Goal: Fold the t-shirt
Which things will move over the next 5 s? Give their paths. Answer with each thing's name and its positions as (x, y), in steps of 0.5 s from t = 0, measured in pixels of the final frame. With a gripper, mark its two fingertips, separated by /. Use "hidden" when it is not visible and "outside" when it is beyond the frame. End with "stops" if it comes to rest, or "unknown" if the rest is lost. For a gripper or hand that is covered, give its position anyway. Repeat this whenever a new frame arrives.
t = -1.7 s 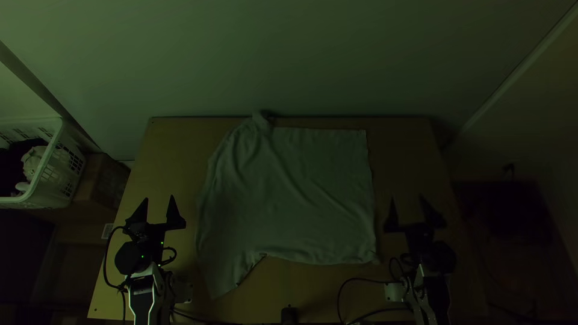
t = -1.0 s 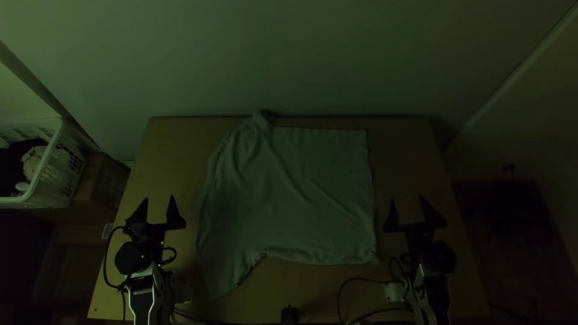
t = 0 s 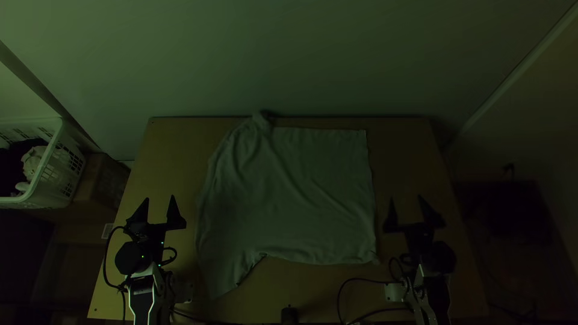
robot's left gripper: (149, 198)/(177, 196) (144, 200)/(173, 196) (140, 190)/(171, 188) (136, 152)/(169, 153) (160, 114)/(191, 117) (183, 103)/(209, 104) (195, 111)/(218, 109) (205, 122)/(226, 121) (214, 130)/(234, 129) (213, 132)/(233, 132) (216, 133)/(237, 133)
robot's right gripper: (389, 197)/(418, 194) (390, 198)/(419, 195) (399, 184)/(430, 181) (398, 152)/(431, 149) (388, 116)/(419, 113) (376, 98)/(403, 98) (365, 98)/(390, 100) (359, 108)/(382, 111) (357, 113)/(379, 117) stops

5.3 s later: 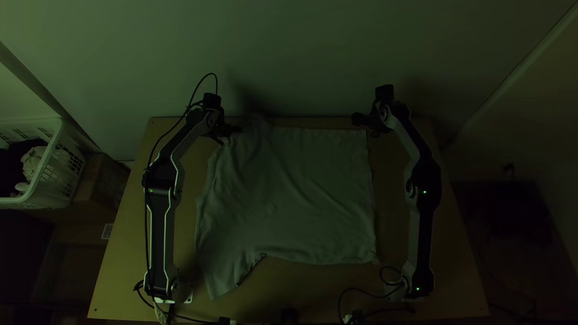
robot's left gripper: (216, 132)/(236, 133) (214, 131)/(235, 132) (209, 130)/(230, 130) (201, 125)/(222, 123) (197, 127)/(218, 124) (195, 137)/(217, 135) (190, 146)/(213, 144) (190, 164)/(213, 161) (195, 177)/(217, 174) (191, 175)/(214, 173) (178, 195)/(203, 198)
robot's right gripper: (354, 121)/(374, 126) (351, 128)/(370, 133) (351, 126)/(370, 131) (351, 118)/(370, 123) (353, 125)/(374, 129) (355, 130)/(376, 133) (358, 141)/(381, 144) (358, 158)/(380, 160) (358, 173)/(381, 174) (366, 169)/(392, 171) (377, 188)/(405, 190)

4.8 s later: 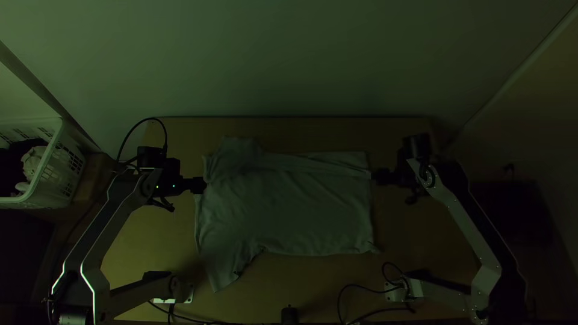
light grey t-shirt: (281, 207) (281, 207) (281, 207) (281, 207) (281, 207) (281, 207) (281, 205) (281, 197) (281, 188) (282, 179) (282, 175)
robot's left gripper: (184, 185)/(208, 185) (174, 220)/(199, 224) (179, 230)/(202, 236) (181, 241)/(203, 251) (183, 246)/(203, 258) (190, 245)/(210, 259) (189, 235)/(210, 246) (184, 219)/(206, 227) (185, 198)/(207, 206) (187, 174)/(209, 180) (192, 158)/(210, 162)
robot's right gripper: (374, 176)/(400, 178) (368, 211)/(396, 209) (366, 237)/(392, 234) (362, 244)/(388, 242) (358, 245)/(383, 243) (357, 248)/(381, 245) (355, 247)/(379, 243) (358, 233)/(382, 230) (359, 208)/(384, 208) (354, 189)/(378, 190) (351, 167)/(374, 169)

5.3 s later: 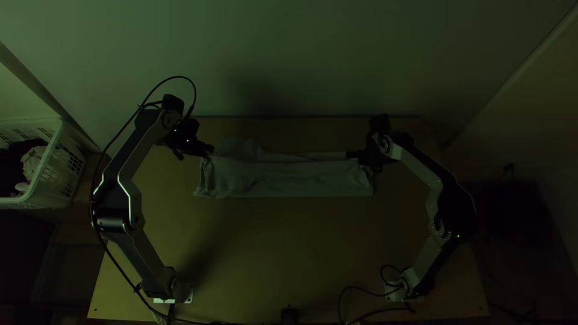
light grey t-shirt: (282, 173) (282, 173) (282, 173) (282, 173) (282, 173) (282, 173) (283, 173) (285, 173) (270, 173) (244, 174) (219, 176)
robot's left gripper: (195, 154)/(213, 157) (195, 147)/(216, 147) (187, 149)/(206, 145) (184, 171)/(199, 164) (190, 180)/(203, 172) (202, 180)/(215, 174) (214, 179)/(226, 172) (222, 178)/(236, 172) (229, 176)/(246, 173) (214, 179)/(233, 176) (161, 180)/(181, 174)
robot's right gripper: (349, 161)/(371, 163) (359, 144)/(381, 147) (371, 130)/(394, 136) (379, 124)/(402, 131) (380, 129)/(404, 136) (378, 132)/(402, 139) (376, 135)/(400, 142) (372, 140)/(396, 146) (371, 148)/(394, 153) stops

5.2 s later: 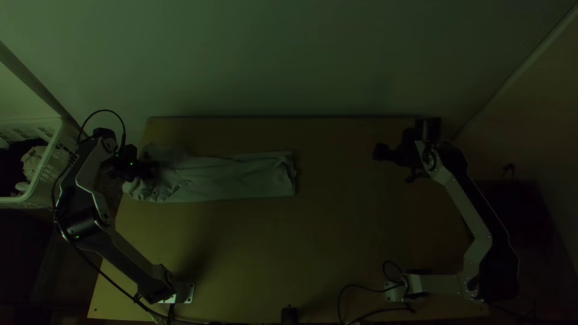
light grey t-shirt: (209, 176) (214, 174) (232, 174) (247, 174) (253, 173) stops
robot's left gripper: (141, 179)/(163, 175) (155, 158)/(180, 159) (193, 150)/(217, 156) (231, 156)/(254, 165) (269, 163)/(290, 171) (268, 137)/(290, 137) (234, 127)/(257, 129) (175, 121)/(201, 120) (126, 144)/(156, 139) (103, 199)/(139, 193) (127, 200)/(158, 194)
robot's right gripper: (371, 150)/(394, 156) (372, 153)/(395, 158) (377, 156)/(401, 162) (380, 161)/(403, 167) (379, 166)/(402, 172) (368, 168)/(391, 172) (343, 161)/(366, 162) (370, 137)/(398, 136) (428, 140)/(466, 139) (444, 186)/(487, 185) (427, 189)/(464, 192)

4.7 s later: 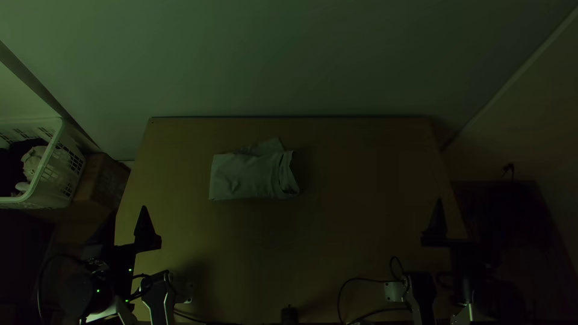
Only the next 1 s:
robot's left gripper: (113, 208)/(148, 202) (140, 203)/(168, 198) (140, 205)/(168, 199)
robot's right gripper: (437, 195)/(479, 195) (418, 191)/(451, 195) (412, 196)/(443, 200)

